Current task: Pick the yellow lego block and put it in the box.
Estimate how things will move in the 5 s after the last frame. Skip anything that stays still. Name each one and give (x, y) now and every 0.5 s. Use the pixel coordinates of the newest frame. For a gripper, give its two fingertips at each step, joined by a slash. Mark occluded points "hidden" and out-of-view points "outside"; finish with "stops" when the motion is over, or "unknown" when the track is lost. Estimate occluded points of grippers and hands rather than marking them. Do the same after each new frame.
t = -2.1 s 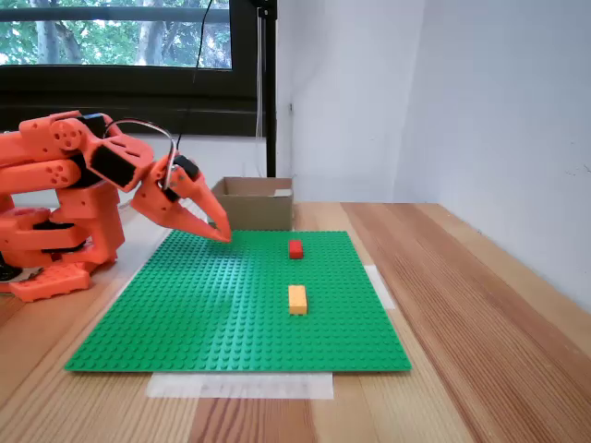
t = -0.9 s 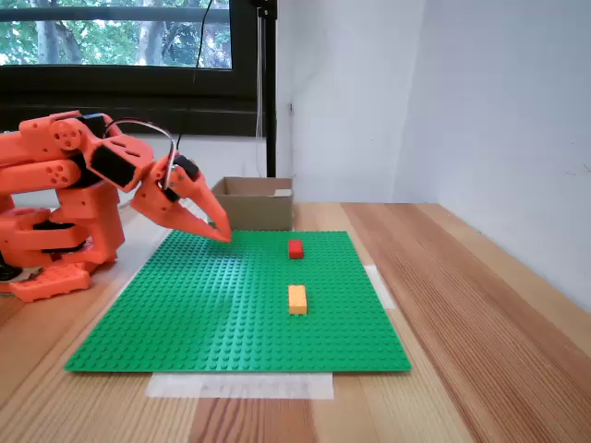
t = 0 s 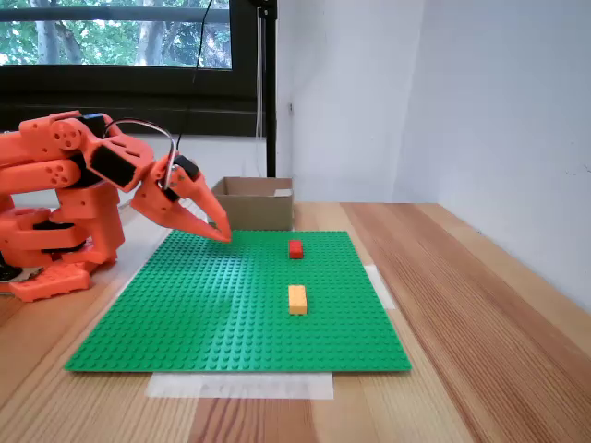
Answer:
gripper: (227, 252)/(227, 251) (227, 252)/(227, 251) (227, 252)/(227, 251) (227, 252)/(227, 251) (227, 251)/(227, 251) (218, 239)/(218, 239) (218, 224)/(218, 224) (217, 228)/(217, 228) (222, 238)/(222, 238) (231, 252)/(231, 252) (256, 263)/(257, 263)

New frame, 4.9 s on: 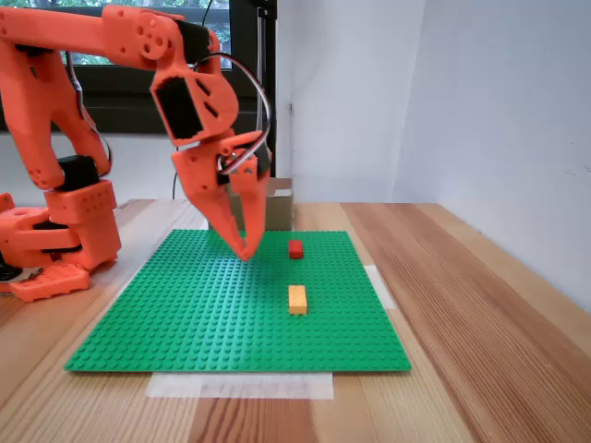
gripper: (250, 262)/(250, 262) (263, 272)/(274, 272) (271, 282)/(292, 281) (280, 290)/(302, 289) (279, 293)/(304, 292) (282, 299)/(309, 299) (285, 303)/(312, 303) (287, 306)/(312, 307) (289, 307)/(311, 307) (292, 306)/(304, 306) (289, 300)/(302, 300)

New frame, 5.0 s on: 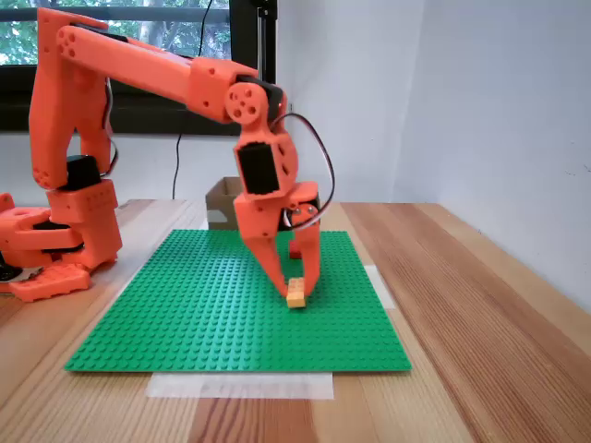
yellow lego block: (295, 293) (288, 252) (281, 215) (264, 179) (240, 166) (232, 161) (237, 161) (237, 168) (240, 176) (248, 187) (254, 193)
gripper: (289, 300)/(302, 300) (284, 261)/(296, 259) (276, 219)/(288, 215) (261, 180)/(271, 174) (237, 169)/(246, 163) (226, 169)/(234, 164) (241, 163)/(249, 159) (239, 171)/(247, 168) (235, 181)/(241, 178) (247, 191)/(254, 189) (255, 197)/(262, 195)

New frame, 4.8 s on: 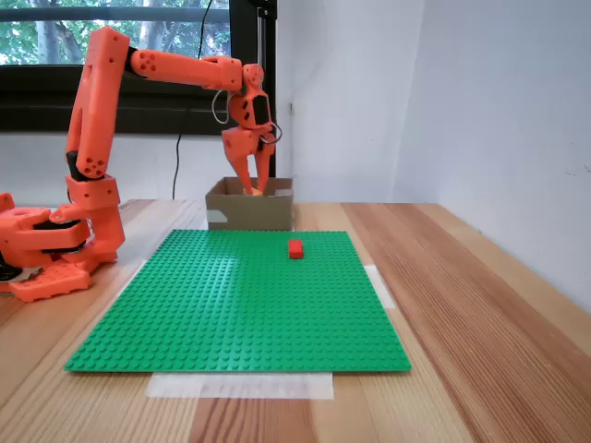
gripper: (253, 196)/(259, 194) (253, 198)/(259, 196) (251, 199)/(257, 197) (245, 199)/(257, 196) (247, 177)/(259, 173) (251, 162)/(262, 155) (261, 173)/(270, 165) (241, 181)/(241, 181) (229, 211)/(229, 211) (229, 228)/(229, 228) (230, 246)/(230, 246)

